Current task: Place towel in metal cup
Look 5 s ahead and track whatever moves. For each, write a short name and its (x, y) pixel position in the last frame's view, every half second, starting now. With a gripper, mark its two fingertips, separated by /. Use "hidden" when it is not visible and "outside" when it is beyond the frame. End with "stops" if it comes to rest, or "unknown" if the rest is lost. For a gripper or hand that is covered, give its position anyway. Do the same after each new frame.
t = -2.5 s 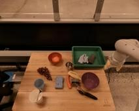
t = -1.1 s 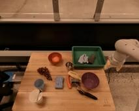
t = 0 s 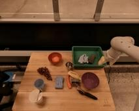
robot's right gripper: (100, 65)/(112, 65) (90, 60)/(100, 58) (89, 60)/(99, 57) (84, 57)/(94, 55) (83, 57)/(92, 54) (83, 57)/(92, 55) (83, 59)/(91, 57) (83, 59)/(91, 58) (81, 60)/(89, 58) (79, 61)/(86, 60) (82, 62)/(83, 61)

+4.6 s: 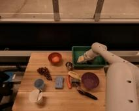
light grey towel: (82, 59) (81, 60) (82, 58) (84, 55) (80, 53) (74, 55) (73, 56) (72, 60) (70, 62) (68, 64) (69, 64)
robot's right gripper: (80, 61)/(85, 60) (82, 61)/(83, 61) (85, 60)/(85, 60) (87, 57)/(87, 57) (83, 54)/(83, 54) (77, 56)/(78, 56) (76, 57)/(77, 57) (75, 58)/(76, 58) (71, 63)/(73, 62) (67, 65)/(74, 63) (68, 64)/(75, 62)

